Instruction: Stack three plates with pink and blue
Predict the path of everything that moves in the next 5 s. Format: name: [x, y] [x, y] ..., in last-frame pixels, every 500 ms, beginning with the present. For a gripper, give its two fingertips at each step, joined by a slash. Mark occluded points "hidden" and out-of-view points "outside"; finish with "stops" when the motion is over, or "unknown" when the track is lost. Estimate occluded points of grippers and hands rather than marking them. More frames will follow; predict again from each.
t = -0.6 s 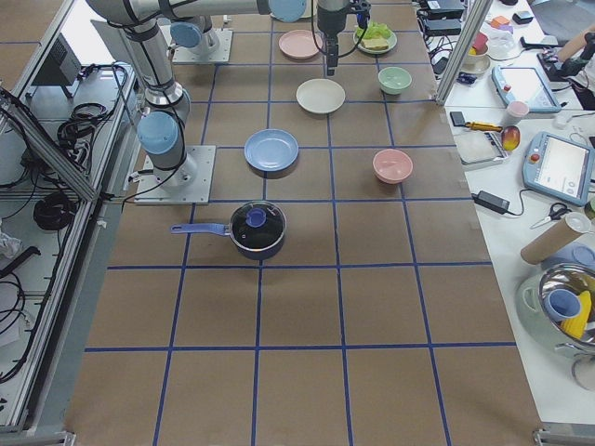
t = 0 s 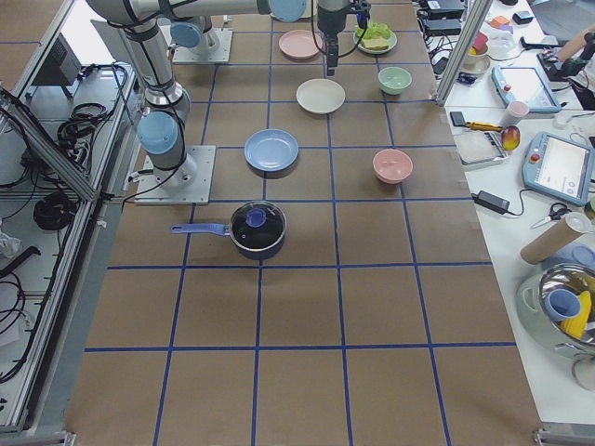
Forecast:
pink plate: [300, 44] [300, 44] [300, 44] [300, 44] [300, 44] [300, 44] [300, 44] [302, 43] [307, 42] [313, 39] [320, 31]
left gripper: outside outside outside outside [306, 45]/[307, 39] [308, 50]/[309, 44] [311, 56]/[311, 50] [312, 58]/[312, 53] [312, 57]/[312, 54] [316, 52]/[316, 50] [323, 44]/[323, 43]

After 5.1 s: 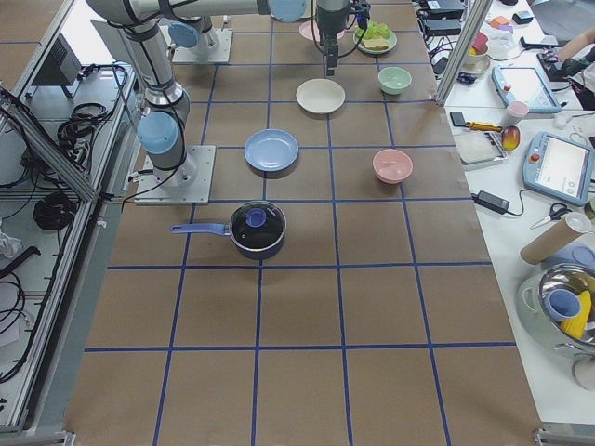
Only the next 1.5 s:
pink plate: [322, 30] [329, 29] [337, 29] [338, 52]
left gripper: [324, 43]/[324, 41] [331, 42]/[331, 40] [338, 43]/[338, 41] [342, 63]/[342, 61]

